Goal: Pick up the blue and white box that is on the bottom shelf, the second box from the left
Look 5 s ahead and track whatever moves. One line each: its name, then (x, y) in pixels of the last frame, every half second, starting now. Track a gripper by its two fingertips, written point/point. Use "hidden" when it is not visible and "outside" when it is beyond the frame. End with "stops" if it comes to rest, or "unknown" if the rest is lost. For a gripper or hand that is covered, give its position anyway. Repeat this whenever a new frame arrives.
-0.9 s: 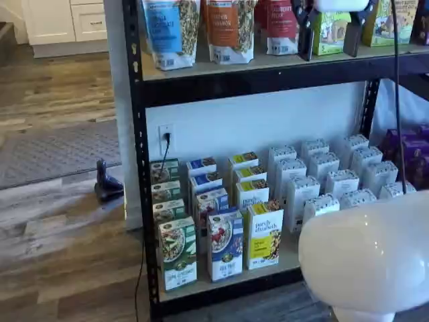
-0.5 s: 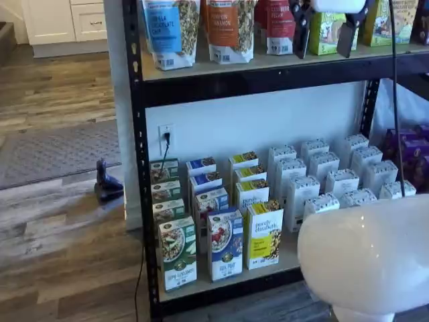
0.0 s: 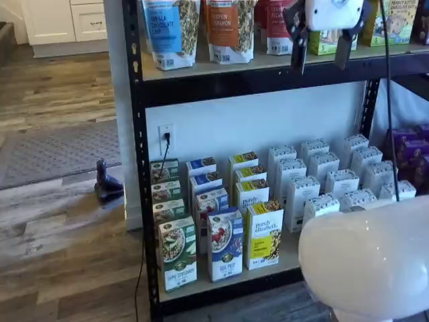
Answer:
robot gripper: (298, 72)/(340, 68) (287, 103)/(328, 99) (275, 135)/(314, 129) (265, 160)/(303, 152) (252, 173)/(288, 167) (238, 181)/(273, 177) (230, 194)/(264, 189) (226, 205)/(257, 199) (226, 211)/(255, 205) (227, 215)/(257, 209) (228, 222)/(256, 215)

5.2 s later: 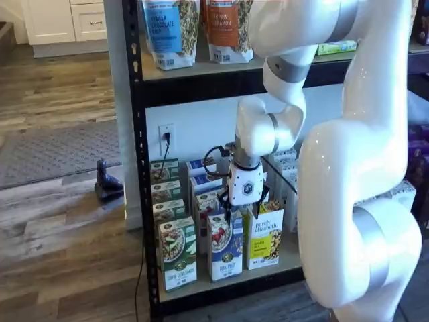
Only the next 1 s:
robot gripper: (228, 225)/(256, 218) (222, 226)/(250, 220) (214, 223)/(242, 217)

